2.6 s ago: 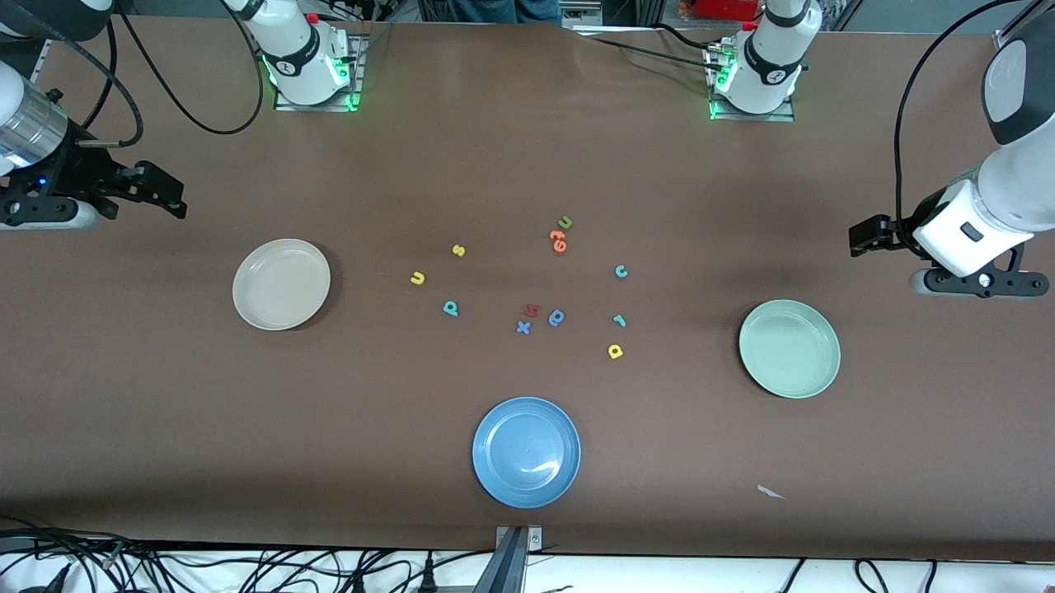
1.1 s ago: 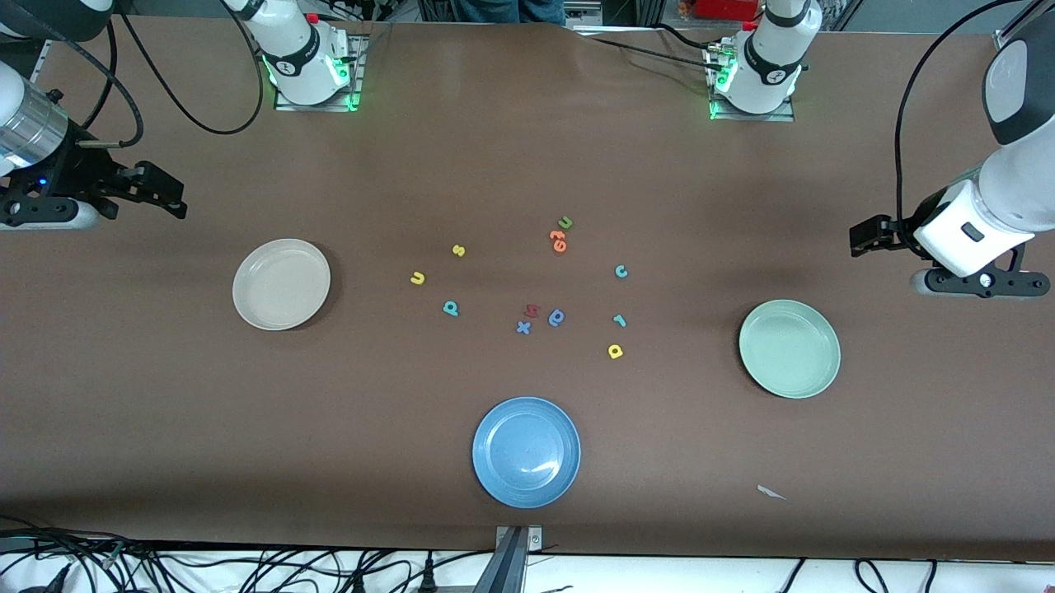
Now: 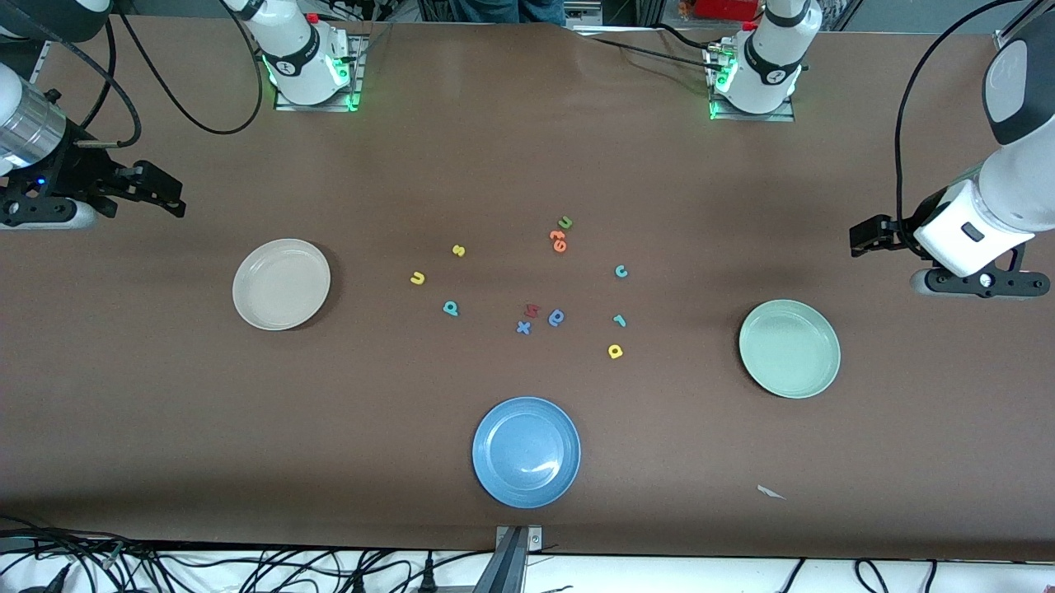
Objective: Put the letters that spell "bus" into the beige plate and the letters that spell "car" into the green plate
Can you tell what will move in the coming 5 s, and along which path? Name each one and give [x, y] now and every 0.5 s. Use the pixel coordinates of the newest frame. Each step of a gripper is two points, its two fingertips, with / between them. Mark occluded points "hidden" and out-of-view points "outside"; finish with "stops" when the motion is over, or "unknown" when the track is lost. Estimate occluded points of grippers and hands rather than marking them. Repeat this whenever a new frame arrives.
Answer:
robot's left gripper: [855, 249]/[919, 251] [855, 249]/[919, 251] [857, 247]/[921, 249] [857, 247]/[921, 249] [857, 247]/[921, 249] [857, 247]/[922, 249] [857, 247]/[921, 249] [838, 247]/[899, 251] [767, 259]/[826, 263] [699, 262]/[752, 263] [635, 257]/[681, 254]
robot's right gripper: [120, 213]/[182, 213] [120, 213]/[182, 213] [120, 213]/[182, 212] [121, 211]/[183, 211] [121, 211]/[183, 210] [121, 211]/[183, 211] [120, 211]/[182, 211] [120, 211]/[181, 211] [121, 212]/[182, 212] [186, 227]/[244, 222] [292, 283]/[343, 272]

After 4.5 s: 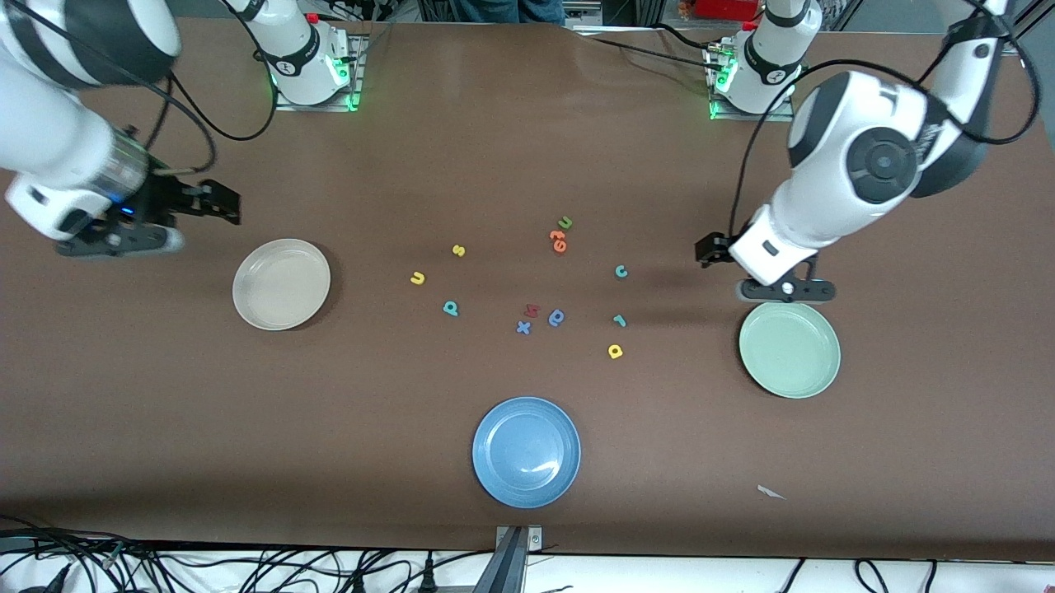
robot's left gripper: [701, 262]/[754, 263] [636, 257]/[682, 254] [608, 269]/[649, 262] [602, 275]/[638, 268] [603, 273]/[631, 268] [607, 272]/[627, 269] [612, 272]/[623, 270] [618, 274]/[629, 273] [684, 312]/[696, 311] [763, 333]/[775, 336] [751, 344]/[788, 352]
robot's right gripper: [183, 227]/[241, 221] [290, 282]/[341, 271] [405, 300]/[446, 294] [424, 311]/[450, 308] [434, 311]/[460, 307] [440, 312]/[454, 310] [379, 328]/[393, 325] [260, 301]/[275, 298] [264, 279]/[284, 275] [268, 279]/[314, 276] [357, 267]/[389, 279]

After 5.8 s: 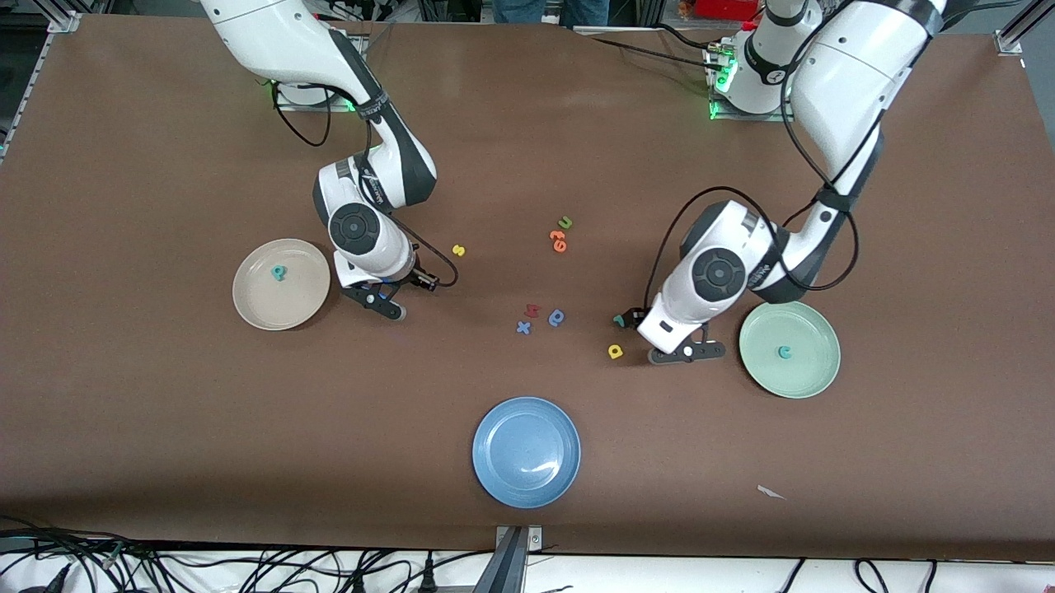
teal letter r: [620, 320] hidden hidden hidden hidden hidden hidden hidden hidden [775, 359] [775, 359]
robot's left gripper: [635, 323]/[678, 318] [599, 318]/[636, 309] [604, 319]/[631, 312] [609, 319]/[627, 314] [614, 318]/[623, 316] [616, 320]/[623, 318] [674, 334]/[683, 333] [760, 344]/[770, 344] [753, 342]/[788, 348] [662, 342]/[707, 336] [601, 355]/[641, 341]
robot's right gripper: [403, 273]/[425, 285] [408, 279]/[422, 287] [392, 284]/[402, 288] [299, 289]/[310, 292] [291, 287]/[322, 292] [385, 256]/[420, 271] [441, 246]/[468, 262] [448, 248]/[466, 259] [442, 255]/[452, 260] [336, 276]/[348, 280] [277, 290]/[289, 292]

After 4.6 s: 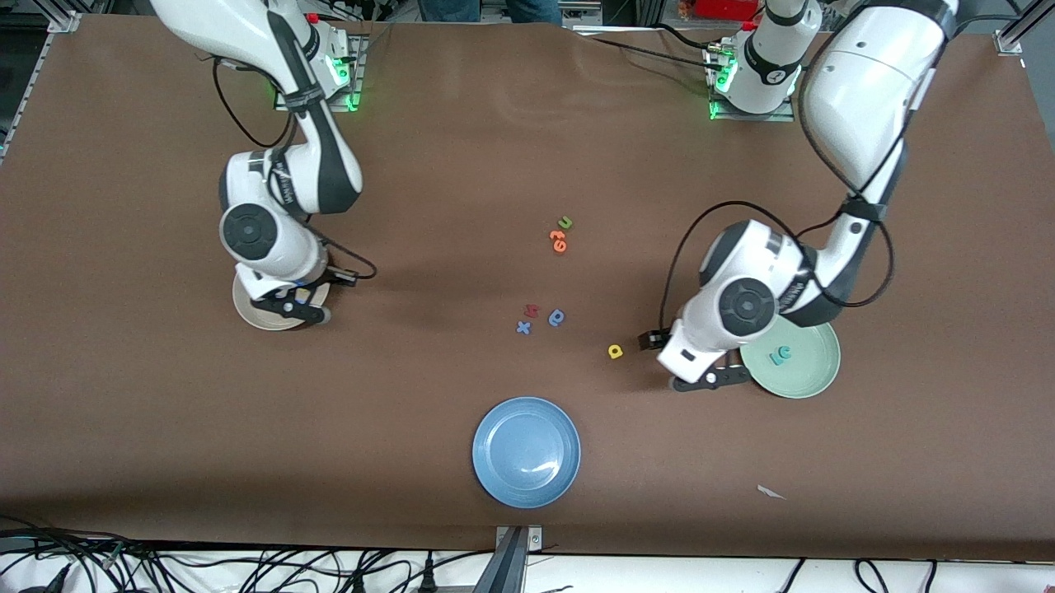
yellow letter a: [615, 351] hidden hidden hidden hidden hidden hidden hidden hidden hidden [776, 344]
robot's left gripper: [652, 342]/[697, 335] [596, 355]/[636, 341] [596, 355]/[630, 342] [597, 354]/[628, 342] [599, 352]/[624, 342] [605, 352]/[620, 345] [609, 353]/[620, 348] [627, 367]/[639, 362] [719, 370]/[733, 368] [775, 345]/[792, 346] [787, 349]/[834, 351]
robot's right gripper: [327, 278]/[339, 281] [272, 292]/[284, 293] [249, 296]/[289, 299] [220, 281]/[274, 281] [160, 265]/[219, 264] [106, 220]/[169, 221] [122, 212]/[181, 213] [108, 203]/[169, 205] [103, 212]/[166, 214] stops

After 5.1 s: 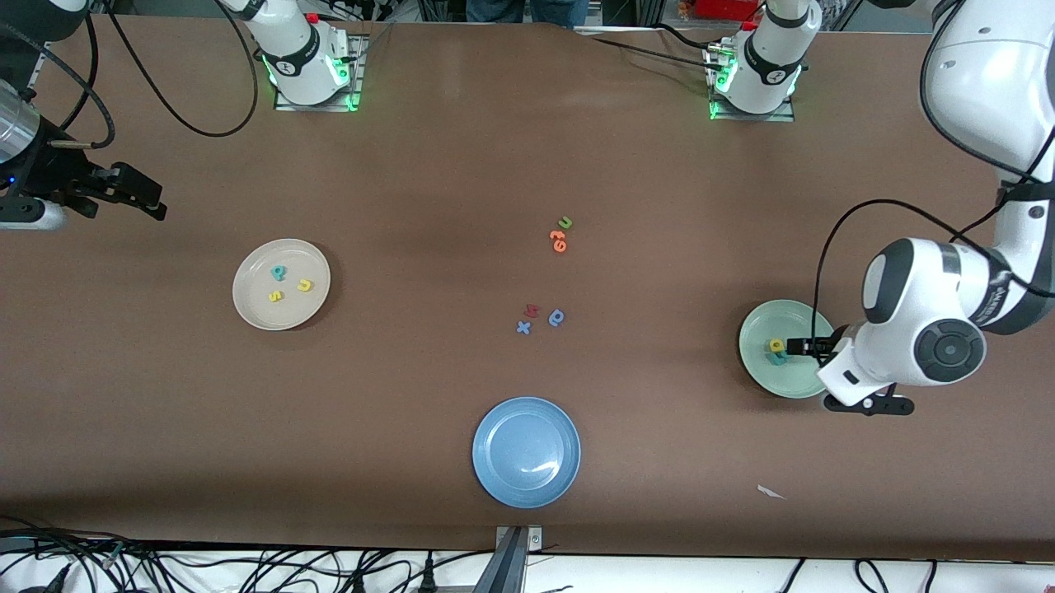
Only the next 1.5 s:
robot's left gripper: [798, 344]/[849, 346] [839, 306]/[894, 309] [879, 257]/[946, 260] [884, 242]/[953, 246]

